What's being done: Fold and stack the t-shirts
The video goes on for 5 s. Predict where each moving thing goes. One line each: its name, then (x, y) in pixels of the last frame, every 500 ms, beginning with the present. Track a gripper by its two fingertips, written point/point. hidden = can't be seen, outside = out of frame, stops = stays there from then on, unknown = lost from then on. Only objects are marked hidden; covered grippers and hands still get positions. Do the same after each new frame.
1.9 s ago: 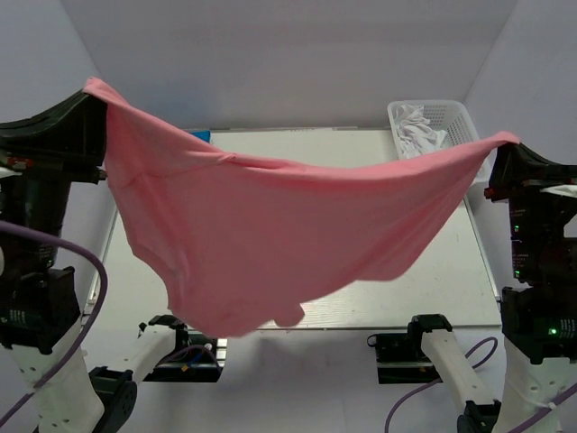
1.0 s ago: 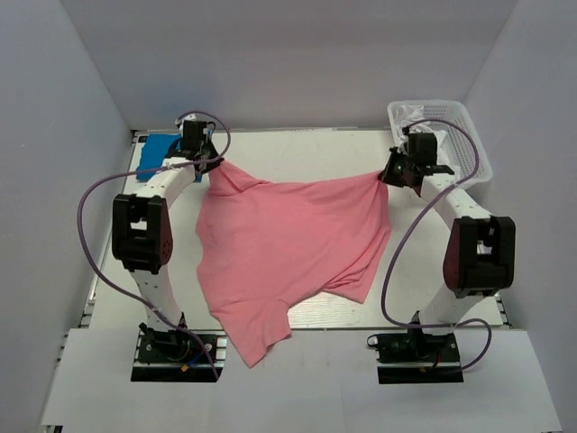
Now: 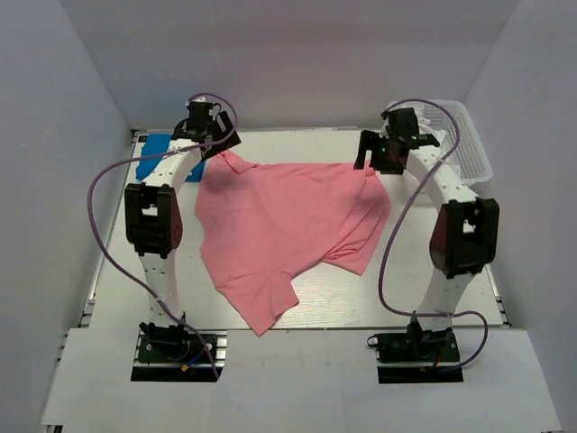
pink t-shirt: (281, 224) (281, 224) (281, 224) (281, 224) (281, 224) (281, 224) (281, 224) (282, 224) (284, 220) (294, 202) (296, 171)
robot's left gripper: (214, 154)/(237, 142) (231, 186)/(254, 175) (218, 220)/(244, 210) (206, 233)/(234, 222) (209, 254)/(237, 245) (233, 292)/(260, 292) (250, 321)/(272, 328) (248, 324)/(265, 331) (260, 305)/(260, 305) (248, 194)/(248, 194) (174, 126)/(174, 126)
robot's right gripper: (356, 168)/(381, 172) (376, 232)/(402, 242) (375, 237)/(401, 246) (371, 242)/(388, 248) (371, 240)/(371, 240) (371, 240)/(371, 240) (372, 241)/(372, 241) (377, 245)/(377, 245) (385, 242)/(385, 242) (400, 193)/(400, 193) (447, 136)/(447, 136)

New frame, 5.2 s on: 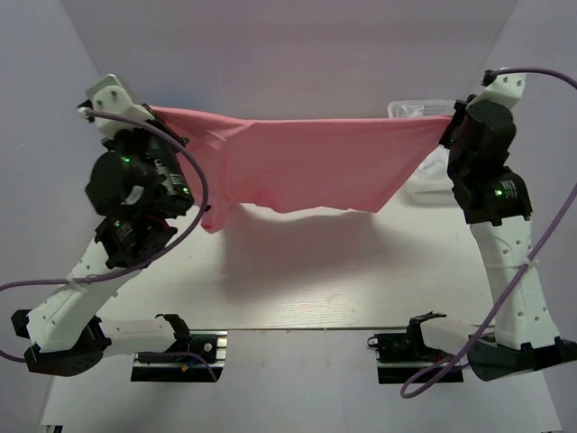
pink t-shirt: (296, 161) (309, 178) (322, 202) (323, 245) (303, 273) (315, 272) (308, 242) (309, 212) (312, 163) (307, 125) (291, 136)
robot's left gripper: (147, 108)/(147, 108) (125, 73)/(125, 73) (133, 98)/(133, 98) (92, 175)/(92, 175) (181, 129)/(181, 129) (230, 163)/(230, 163) (234, 141)/(234, 141) (224, 120)/(224, 120) (211, 77)/(211, 77) (162, 40)/(162, 40) (101, 45)/(101, 45)
robot's right gripper: (463, 118)/(463, 118) (532, 100)/(532, 100) (573, 133)/(573, 133) (573, 157)/(573, 157) (485, 148)/(485, 148) (411, 177)/(411, 177) (402, 159)/(402, 159) (401, 134)/(401, 134) (418, 91)/(418, 91) (456, 58)/(456, 58) (494, 55)/(494, 55)

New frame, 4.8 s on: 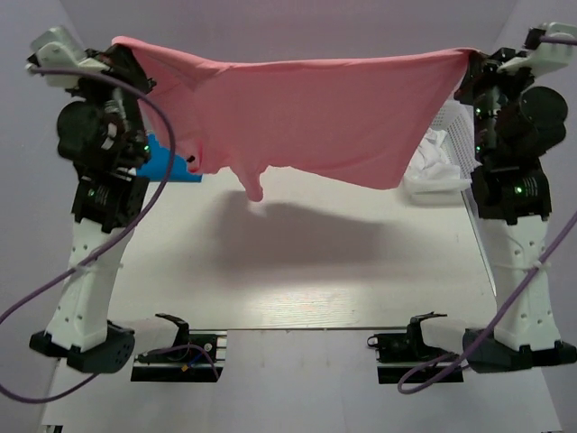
pink t-shirt: (296, 115) (281, 175) (275, 224) (285, 240) (301, 230) (304, 218) (305, 208) stops
robot's left gripper: (120, 38)/(120, 38) (85, 73)/(85, 73) (59, 137)/(59, 137) (138, 125)/(138, 125) (212, 134)/(212, 134) (233, 128)/(233, 128) (228, 123)/(228, 123) (219, 126)/(241, 113) (232, 141)/(257, 132) (249, 218)/(273, 209) (248, 227)/(272, 218)
robot's right gripper: (477, 51)/(477, 51) (502, 79)/(502, 79) (508, 128)/(508, 128) (461, 132)/(461, 132) (407, 148)/(407, 148) (393, 135)/(393, 135) (386, 118)/(386, 118) (370, 110)/(396, 111) (369, 139)/(397, 143) (386, 227)/(410, 239) (393, 231)/(402, 238)

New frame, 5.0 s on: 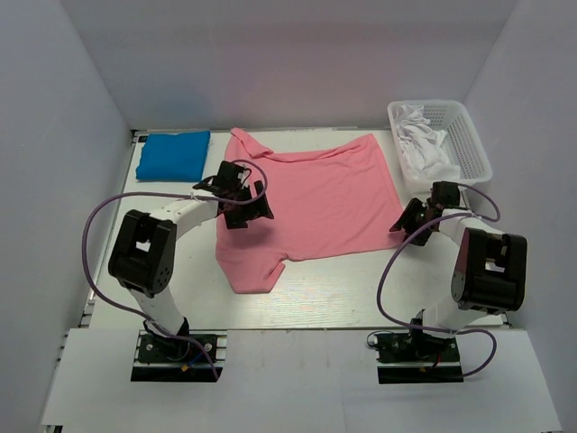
pink t-shirt: (305, 206) (309, 204) (310, 206) (310, 207) (310, 207) (310, 207) (310, 207) (310, 211) (314, 224) stops
robot's left gripper: (249, 225)/(272, 217) (245, 229)/(269, 220) (244, 229)/(268, 220) (235, 229)/(260, 221) (269, 263)/(294, 262) (283, 268)/(310, 274) (278, 258)/(305, 264) (282, 282)/(307, 292) (277, 295)/(301, 304) (221, 219)/(247, 212) (219, 232)/(229, 228)
robot's right gripper: (391, 230)/(403, 239) (411, 231)/(412, 231) (423, 236)/(449, 252) (377, 208)/(401, 221) (363, 211)/(385, 223) (367, 216)/(390, 229) (370, 217)/(394, 229) (372, 218)/(395, 230) (371, 216)/(394, 228) (378, 205)/(403, 215) (379, 208)/(404, 217)

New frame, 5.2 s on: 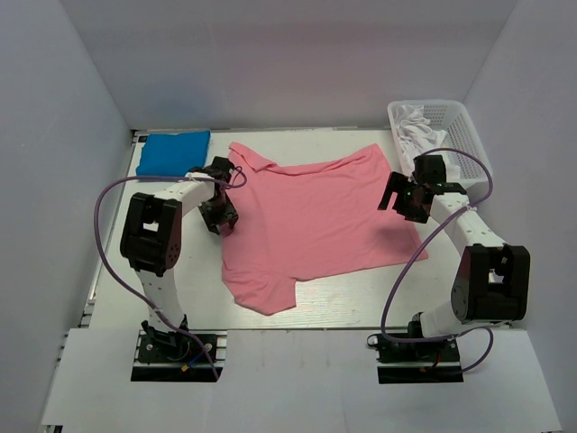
pink t-shirt: (314, 224) (316, 224) (324, 224) (327, 224) (327, 224) (328, 224) (328, 223) (325, 223) (322, 221) (317, 215) (317, 216)
robot's left gripper: (218, 233)/(231, 228) (230, 221)/(230, 221) (284, 214)/(284, 214) (290, 226)/(318, 224) (258, 211)/(275, 206) (265, 213)/(278, 210) (265, 218)/(273, 217) (250, 202)/(250, 202) (226, 197)/(226, 197) (215, 188)/(216, 188) (209, 198)/(235, 191)
robot's right gripper: (380, 208)/(405, 217) (380, 208)/(405, 217) (380, 208)/(406, 217) (380, 210)/(405, 220) (382, 212)/(408, 221) (384, 219)/(410, 228) (384, 221)/(410, 229) (383, 226)/(408, 235) (383, 231)/(408, 239) (384, 230)/(408, 238) (326, 177)/(350, 176)

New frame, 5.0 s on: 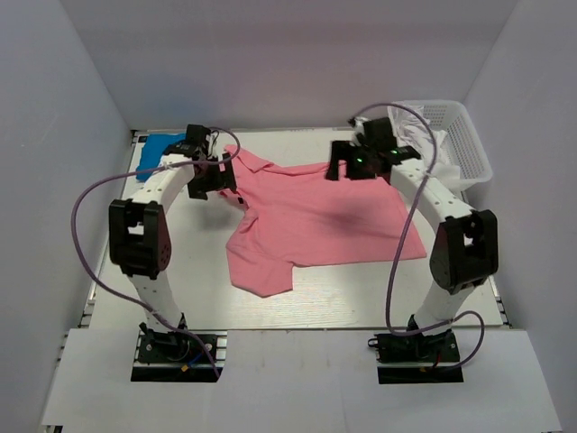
pink t-shirt: (317, 216) (316, 216) (316, 216) (314, 216) (312, 216) (312, 216) (308, 213) (299, 207) stops
robot's left gripper: (209, 198)/(235, 192) (218, 236)/(239, 228) (232, 241)/(240, 237) (231, 242)/(231, 242) (214, 260)/(241, 247) (218, 208)/(236, 200) (216, 192)/(234, 184) (216, 179)/(239, 171) (201, 209)/(227, 198) (218, 194)/(241, 183) (231, 195)/(253, 184)
robot's right gripper: (326, 177)/(350, 176) (258, 198)/(276, 196) (261, 205)/(281, 208) (263, 207)/(283, 210) (264, 210)/(283, 211) (267, 211)/(286, 211) (292, 194)/(313, 195) (331, 204)/(354, 210) (307, 214)/(330, 210) (238, 272)/(250, 249) (228, 274)/(232, 263)

